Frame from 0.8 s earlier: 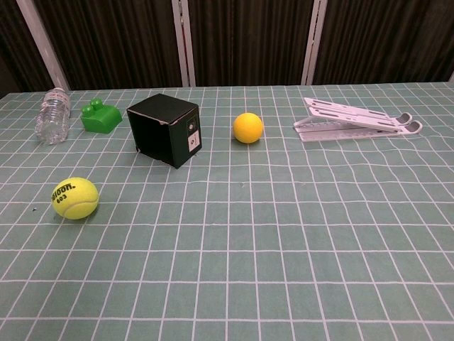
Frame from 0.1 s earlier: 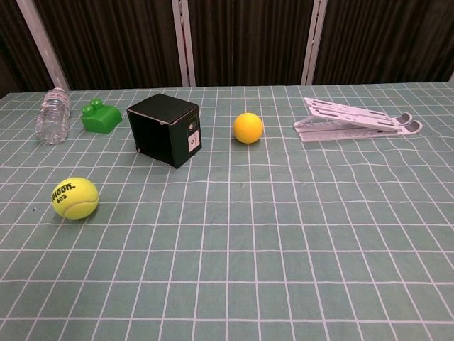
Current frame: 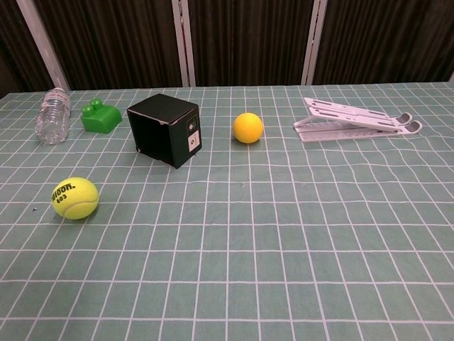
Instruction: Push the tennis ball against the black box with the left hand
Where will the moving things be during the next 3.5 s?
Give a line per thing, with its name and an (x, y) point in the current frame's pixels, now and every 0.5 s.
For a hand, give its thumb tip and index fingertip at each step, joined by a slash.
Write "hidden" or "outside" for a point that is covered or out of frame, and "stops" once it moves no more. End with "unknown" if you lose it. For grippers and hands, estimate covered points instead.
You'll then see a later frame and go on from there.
yellow tennis ball: (75, 198) (75, 198) (89, 190) (109, 176) (122, 162) (138, 151) (151, 145) (165, 139)
left robot hand: outside (23, 249)/(24, 245) (56, 235)/(62, 229) (76, 210)/(82, 204) (95, 200)/(102, 192) (111, 192)/(119, 182) (119, 186)/(129, 174) (126, 184)/(140, 161)

